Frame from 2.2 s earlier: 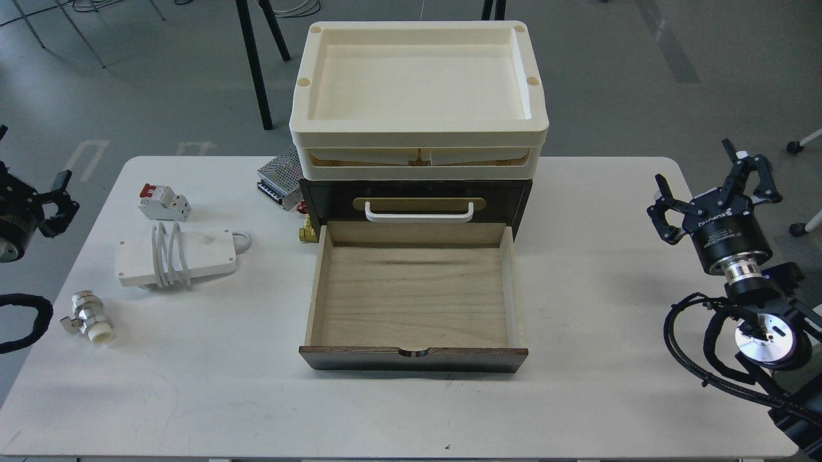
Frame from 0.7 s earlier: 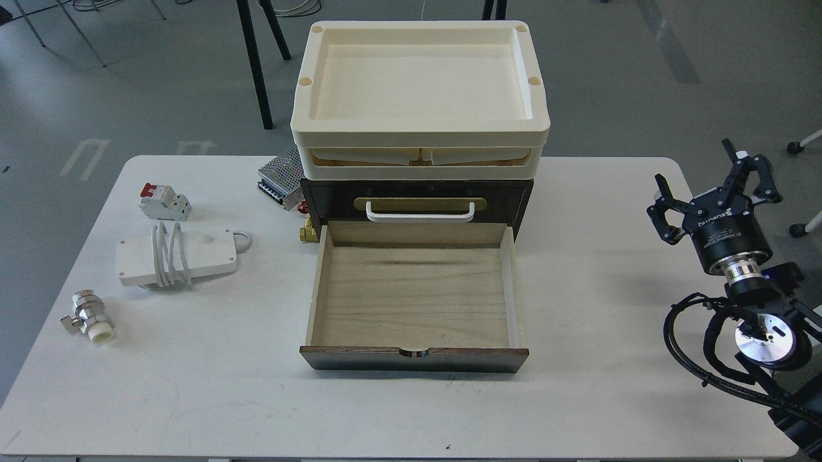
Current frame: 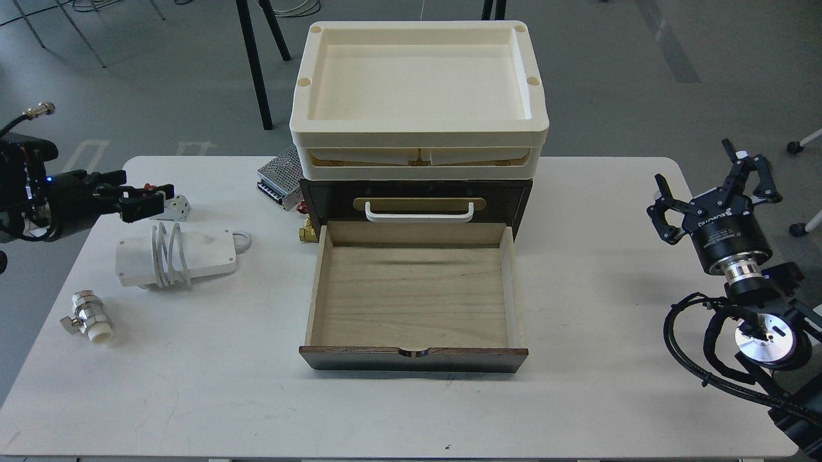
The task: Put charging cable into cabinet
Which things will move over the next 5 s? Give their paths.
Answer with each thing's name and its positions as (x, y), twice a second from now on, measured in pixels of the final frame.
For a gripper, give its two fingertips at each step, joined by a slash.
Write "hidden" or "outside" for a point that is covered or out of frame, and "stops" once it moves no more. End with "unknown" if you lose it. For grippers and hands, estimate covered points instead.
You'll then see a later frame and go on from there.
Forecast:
white power strip with wrapped cable: (177, 257) (177, 257) (176, 258) (175, 259) (162, 250) (97, 193) (33, 80) hidden hidden (448, 134) (443, 237)
robot's left gripper: (158, 194)/(111, 183) (168, 235)/(121, 225) (173, 248)/(128, 244) (176, 260)/(159, 258) (160, 258)/(157, 258) (68, 194)/(65, 194) outside outside outside (427, 133)/(424, 132) (429, 224)/(427, 222)

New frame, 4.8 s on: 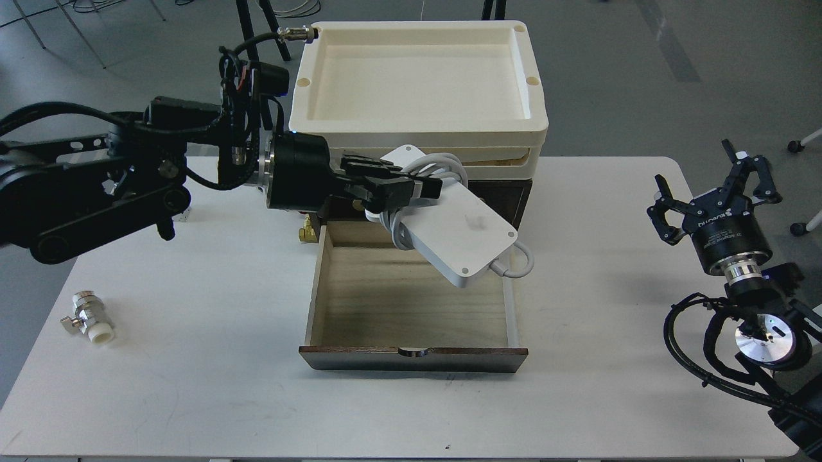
white power strip with wrapped cable: (442, 216) (444, 273) (435, 273) (433, 276) (418, 283) (412, 284) (416, 287) stops
robot's left gripper: (427, 201)/(424, 199) (427, 262)/(425, 261) (422, 266)/(420, 265) (417, 268)/(415, 267) (404, 278)/(399, 276) (407, 282)/(392, 278) (420, 281)/(392, 277) (414, 276)/(389, 272) (331, 235)/(310, 242) (132, 129)/(149, 173) (79, 138)/(115, 180)

